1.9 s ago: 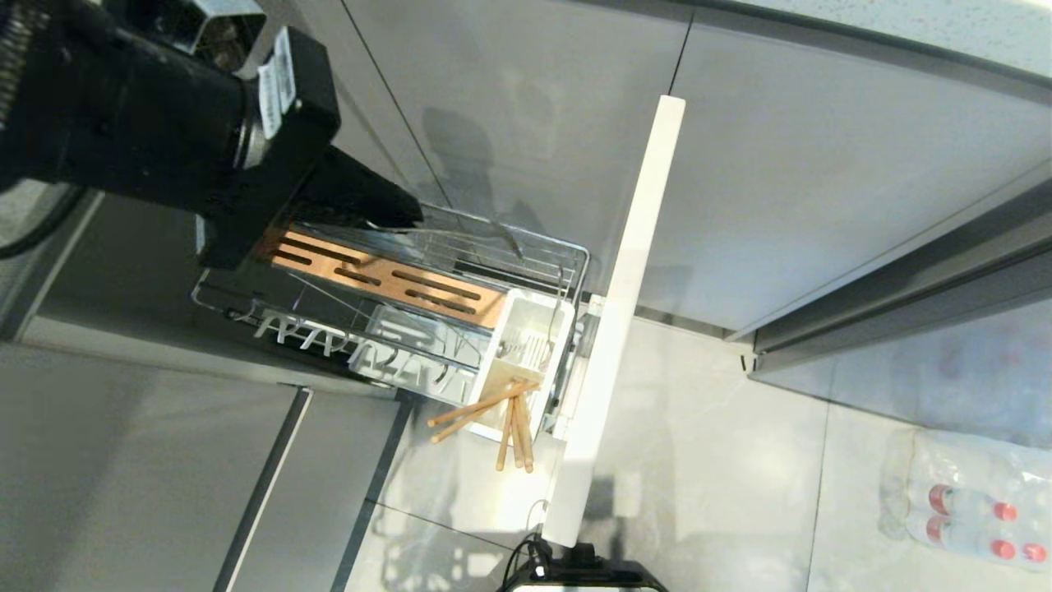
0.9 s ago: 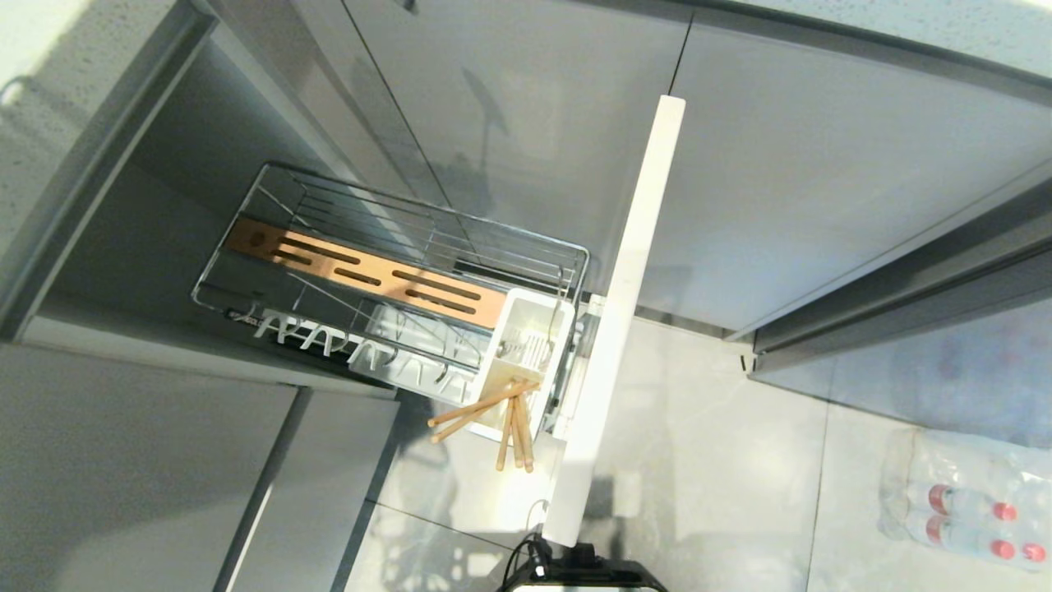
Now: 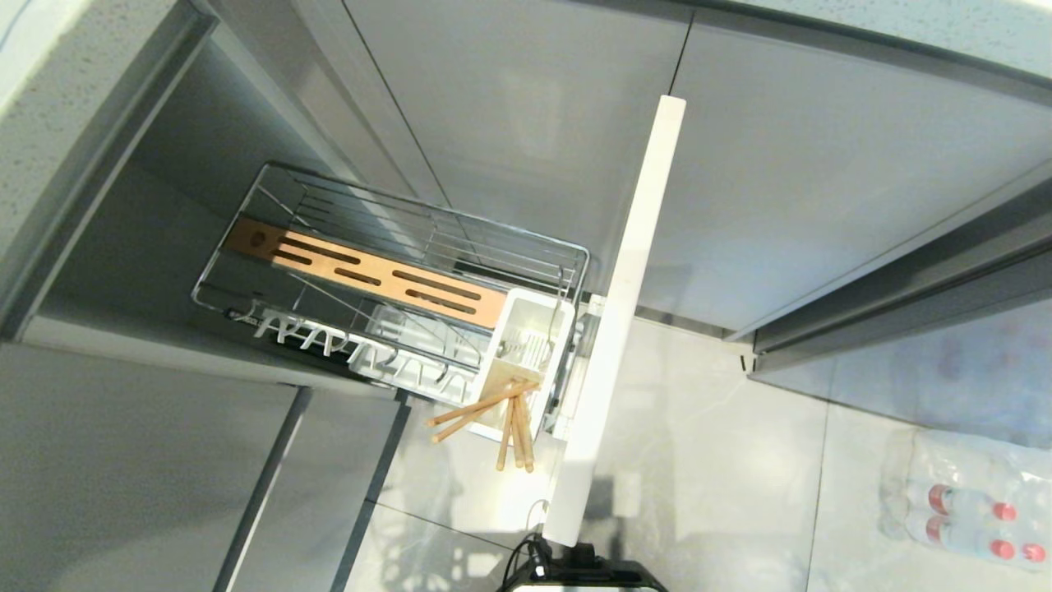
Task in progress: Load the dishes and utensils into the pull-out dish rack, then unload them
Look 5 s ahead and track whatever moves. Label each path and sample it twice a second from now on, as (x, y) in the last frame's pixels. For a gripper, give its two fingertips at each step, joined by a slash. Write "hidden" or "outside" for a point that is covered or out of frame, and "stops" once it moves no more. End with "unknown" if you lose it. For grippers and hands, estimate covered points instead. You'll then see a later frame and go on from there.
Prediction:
robot's left gripper: outside outside outside outside outside outside (263, 278)/(265, 276) (387, 356)/(390, 355) (422, 406)/(443, 404) (415, 440)/(492, 434) (399, 445)/(491, 437)

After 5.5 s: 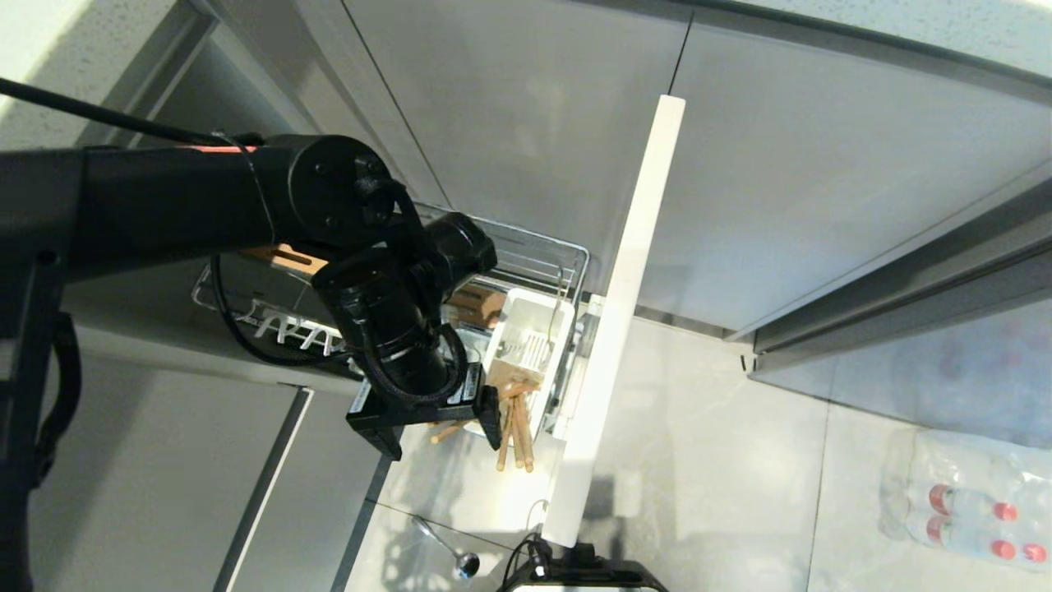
wooden chopstick: (480, 405) (478, 406) (468, 412) (459, 410) (446, 402) (433, 380) (387, 324) (333, 260) (278, 196) hidden hidden
pull-out dish rack: (437, 319) (436, 319) (428, 316) (414, 310) stops
robot's left gripper: (400, 454)/(496, 446) (408, 454)/(483, 448) (438, 451)/(452, 450) (440, 446)/(452, 445) (430, 429)/(438, 428) (414, 411)/(423, 410) (377, 373)/(386, 371) (329, 322)/(338, 319) (233, 251)/(241, 245) outside outside

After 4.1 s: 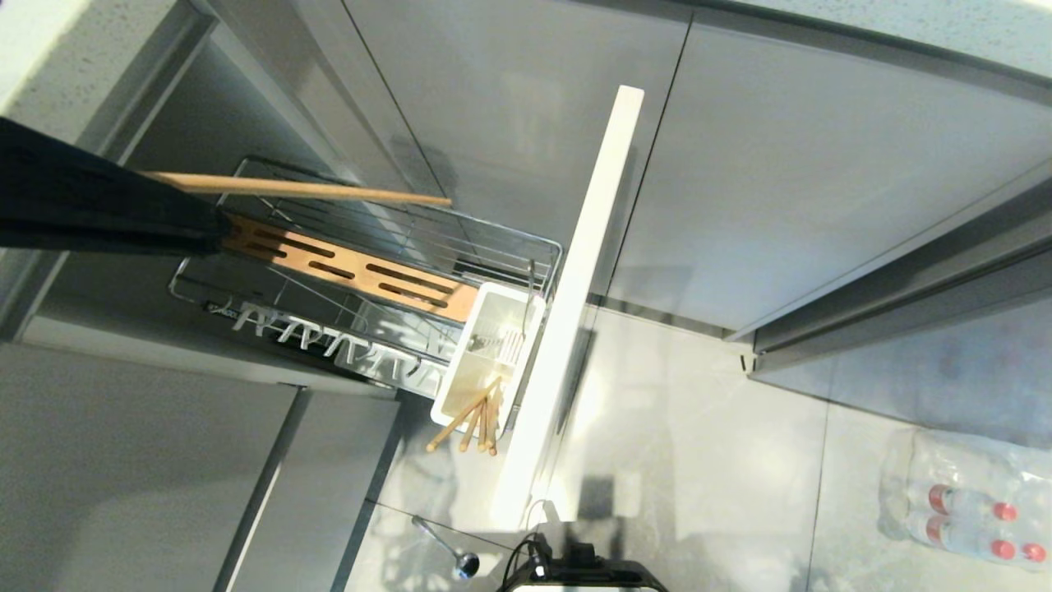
robot's left gripper: (206, 232)/(213, 225) outside stops

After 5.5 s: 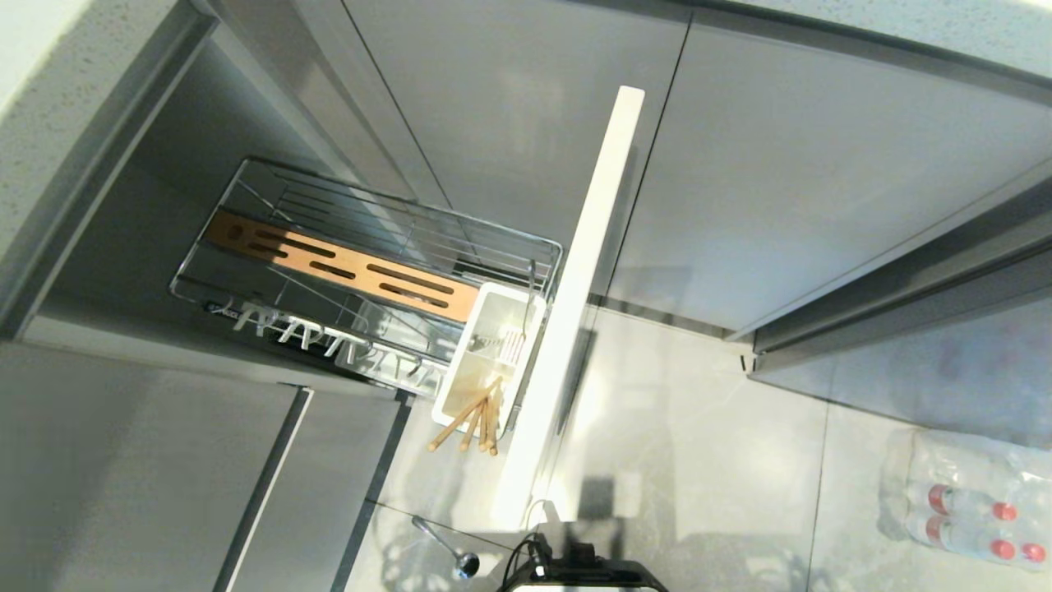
wooden chopstick: (464, 416) (464, 416) (464, 416) (464, 416) (464, 416) (464, 416) (464, 416) (463, 416) (461, 414) (459, 412) (443, 407)
robot's left gripper: outside outside (30, 162)/(31, 160) (245, 305)/(247, 304) (365, 381)/(367, 380) (382, 425)/(424, 428) (368, 453)/(449, 460) (382, 458)/(472, 466) (389, 457)/(480, 461) (403, 461)/(469, 464) (432, 462)/(442, 463)

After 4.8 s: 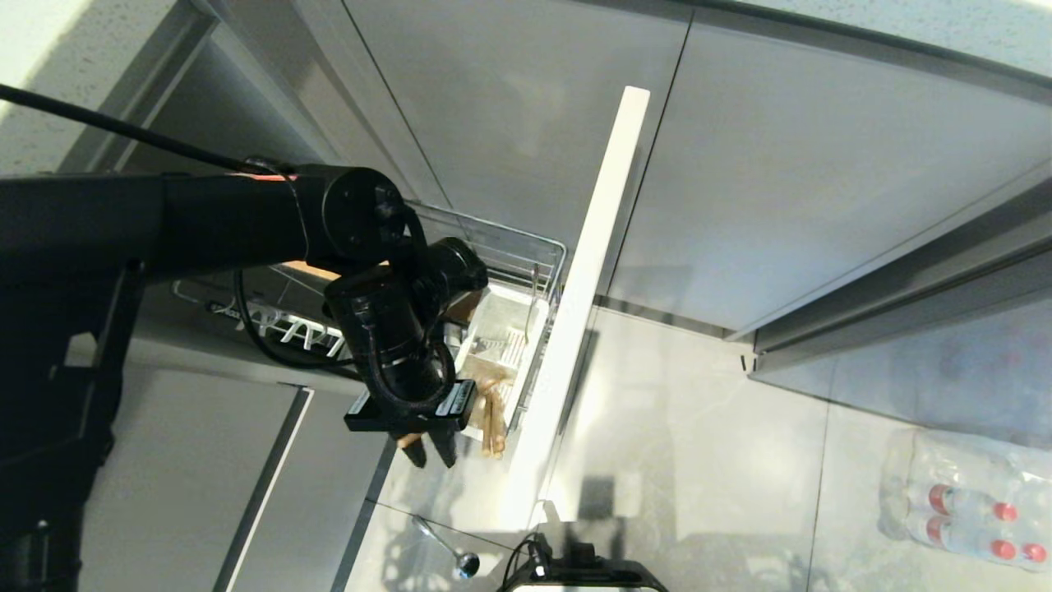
wooden chopstick: (449, 409) (435, 404) (418, 397) (402, 387) (360, 366) (275, 308) hidden hidden hidden hidden hidden
pull-out dish rack: (411, 309) (401, 305) (390, 301) stops
robot's left gripper: (426, 462)/(447, 463) (431, 461)/(441, 461) (416, 442)/(425, 442) (404, 424)/(413, 424) (371, 396)/(380, 395) (311, 341)/(320, 339) (60, 180)/(60, 172) outside stops

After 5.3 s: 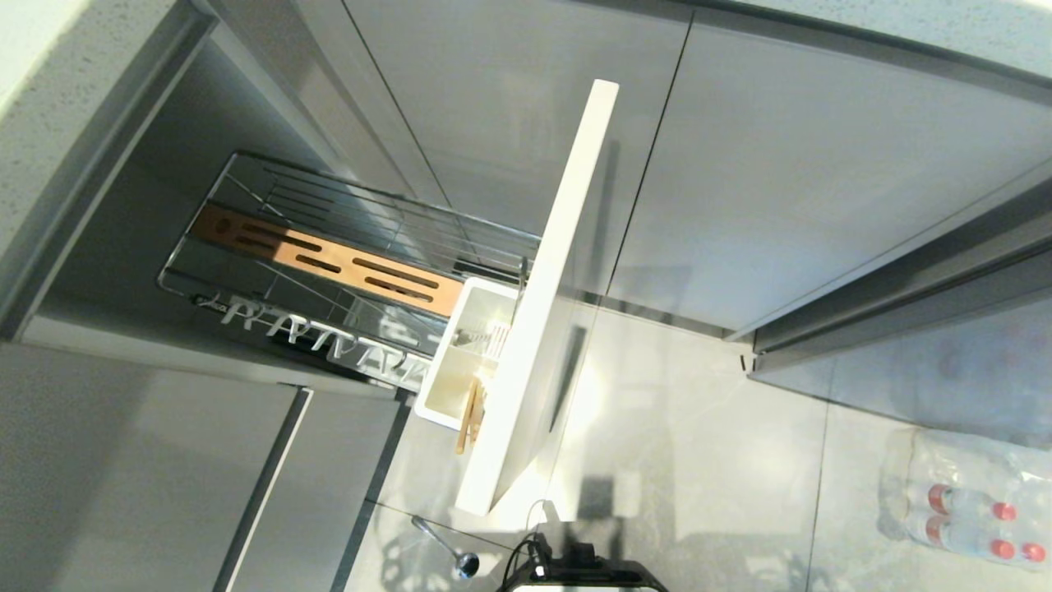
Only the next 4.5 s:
robot's left gripper: outside outside outside outside outside outside outside (261, 181)/(260, 177) (469, 234)/(470, 232) (566, 322)/(568, 322)

